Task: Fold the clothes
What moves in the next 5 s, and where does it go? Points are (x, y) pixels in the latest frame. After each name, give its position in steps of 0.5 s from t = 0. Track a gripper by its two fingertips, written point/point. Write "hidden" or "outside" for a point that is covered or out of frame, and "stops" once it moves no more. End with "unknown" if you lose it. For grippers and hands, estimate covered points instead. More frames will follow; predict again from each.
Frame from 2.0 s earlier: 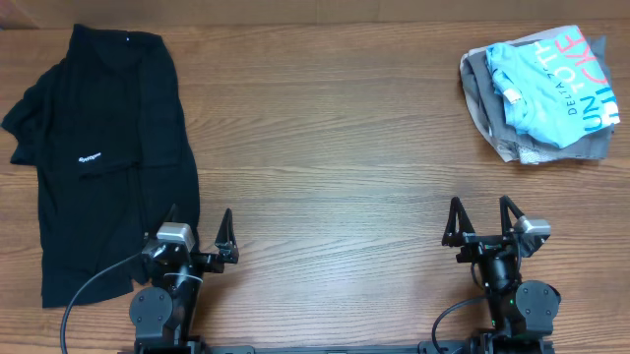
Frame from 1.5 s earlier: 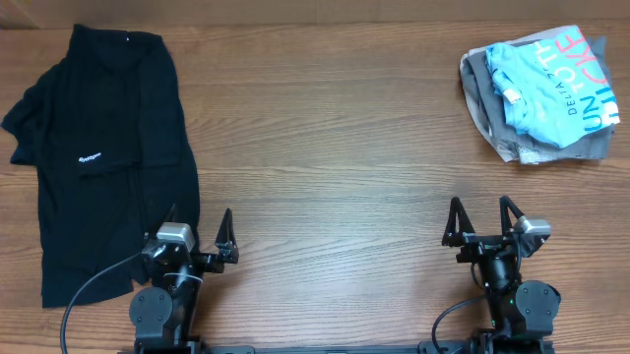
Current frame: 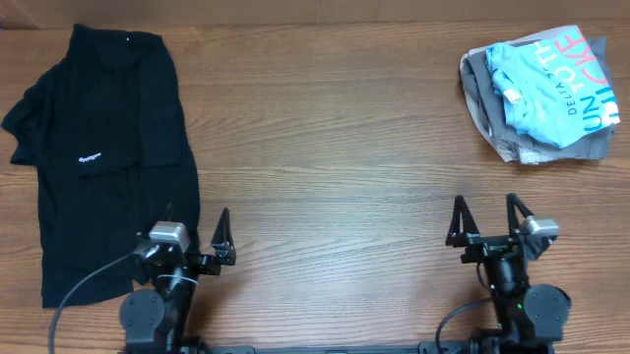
black t-shirt with white logo: (108, 162) (109, 161) (110, 160) (110, 159) (112, 159) (112, 159) (114, 157) (116, 153) (149, 121) (193, 82) (265, 102)
robot's left gripper: (172, 206)/(224, 208) (150, 168)/(209, 167) (182, 136)/(232, 135) (119, 158)/(167, 140) (66, 204)/(97, 170) (68, 185)/(95, 153) (98, 165)/(108, 155) (93, 136)/(94, 135) (162, 13)/(163, 13) outside outside
robot's right gripper: (459, 196)/(509, 194) (466, 164)/(523, 157) (434, 114)/(477, 120) (419, 118)/(456, 128) (415, 134)/(451, 144) (414, 135)/(450, 145) (414, 135)/(450, 145) (413, 135)/(448, 144) (448, 111)/(484, 128) (475, 115)/(510, 137) (483, 115)/(518, 137)

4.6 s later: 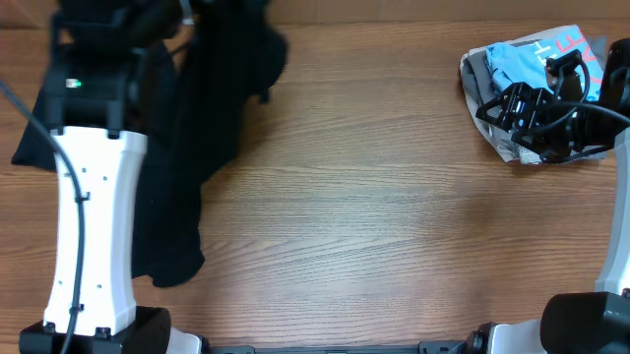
black t-shirt with white logo: (209, 74) (279, 109) (333, 133) (323, 108) (307, 94) (307, 98) (314, 103) (320, 103) (320, 96) (320, 88) (323, 97)
robot's left gripper: outside (364, 10)/(364, 10) (331, 29)/(331, 29) outside outside (307, 14)/(307, 14) (295, 36)/(295, 36) (239, 46)/(241, 47) (202, 58)/(202, 58) (227, 44)/(227, 44) outside
robot's right gripper: (478, 116)/(513, 137) (483, 115)/(518, 137) (464, 122)/(496, 140) (382, 131)/(411, 131) (316, 140)/(349, 134) (318, 131)/(340, 127) (339, 145)/(339, 145) (446, 93)/(446, 93) (481, 96)/(481, 96) (457, 66)/(457, 66) outside

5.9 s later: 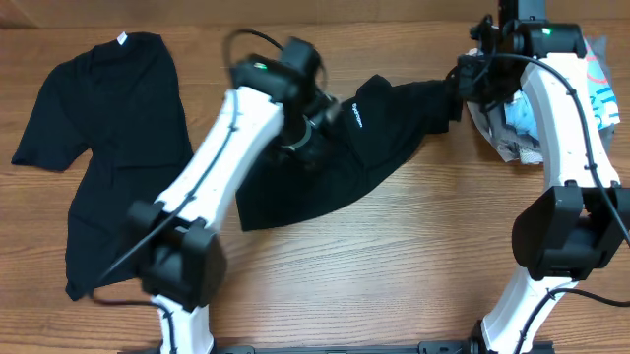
robot's left gripper: (313, 163)/(319, 166) (292, 157)/(301, 159) (227, 150)/(250, 147) (237, 214)/(254, 210) (239, 224)/(253, 219) (240, 219)/(253, 215) (244, 216)/(252, 214) (226, 223)/(226, 223) (224, 218)/(224, 218) (224, 217)/(224, 217) (221, 202)/(221, 202)
robot's right gripper: (458, 95)/(460, 96) (440, 100)/(484, 111) (388, 95)/(433, 96) (366, 105)/(408, 104) (367, 107)/(409, 106) (367, 108)/(409, 107) (367, 108)/(409, 107) (360, 100)/(399, 98) (332, 130)/(370, 125) (356, 120)/(366, 119) (383, 121)/(383, 121)

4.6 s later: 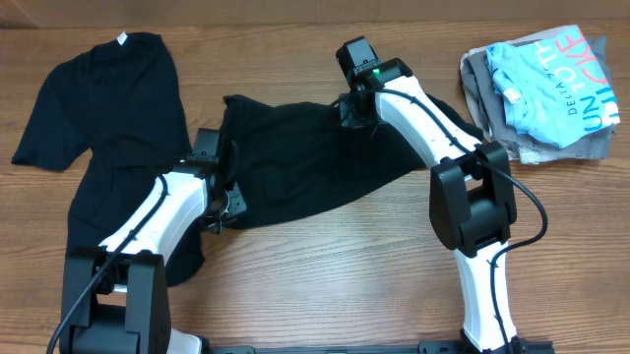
black t-shirt with white logo: (330, 154) (334, 144) (361, 120) (384, 107) (357, 100) (335, 62) (336, 20) (349, 92) (349, 99) (359, 73) (366, 102)
robot's left gripper: (224, 216)/(224, 216) (220, 195)/(221, 195) (205, 147)/(205, 147) (159, 65)/(159, 65) (118, 49)/(118, 49) outside outside (163, 83)/(164, 83) (165, 91)/(165, 90) (114, 30)/(114, 30) (86, 35)/(86, 35)
robot's right gripper: (360, 120)/(365, 120) (392, 111)/(392, 111) (505, 68)/(505, 68) (572, 56)/(572, 56) (621, 69)/(621, 69) outside outside (508, 51)/(508, 51) (506, 57)/(506, 57) (587, 19)/(587, 19) (620, 17)/(620, 17)

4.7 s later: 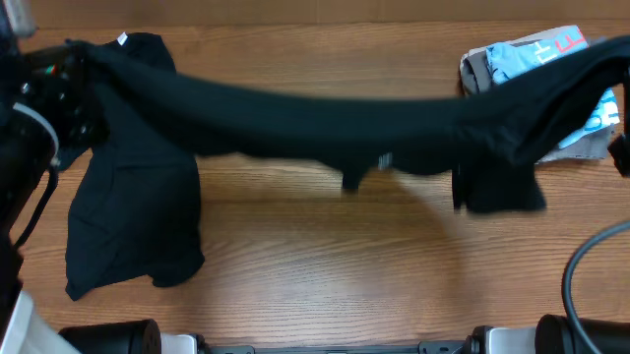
black t-shirt with white logo: (379, 126) (354, 82) (347, 26) (344, 58) (340, 95) (340, 98) (335, 143) (343, 161) (342, 155) (341, 149) (341, 145)
robot's left gripper: (76, 50)/(76, 50) outside outside (177, 60)/(177, 60) (200, 116)/(200, 116) (191, 137)/(192, 137) (201, 214)/(201, 214) (205, 244)/(205, 244) (198, 228)/(198, 228) (195, 206)/(196, 205) (201, 196)/(201, 196)
robot's right gripper: (628, 48)/(628, 48) outside outside (495, 13)/(496, 13) (482, 52)/(482, 52) (506, 94)/(506, 94) (489, 183)/(489, 183) (488, 240)/(488, 240) (487, 220)/(487, 221) (479, 192)/(479, 192) (471, 165)/(471, 165)

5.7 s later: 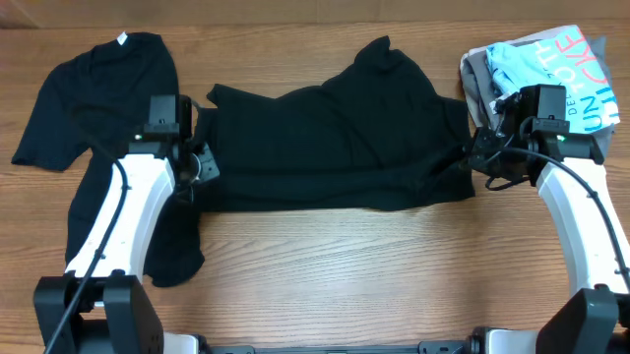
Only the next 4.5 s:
robot's left gripper: (198, 177)/(198, 177) (192, 167)/(200, 163) (192, 168)/(201, 165) (186, 139)/(199, 136) (195, 90)/(210, 88) (206, 89)/(226, 87) (204, 97)/(227, 95) (208, 99)/(229, 97) (219, 109)/(219, 109) (206, 89)/(206, 89)
robot's right gripper: (468, 156)/(468, 156) (464, 148)/(464, 148) (439, 141)/(474, 152) (448, 102)/(488, 112) (433, 83)/(474, 89) (422, 89)/(463, 94) (399, 103)/(439, 105) (391, 112)/(430, 113) (391, 104)/(427, 105) (390, 91)/(426, 90)

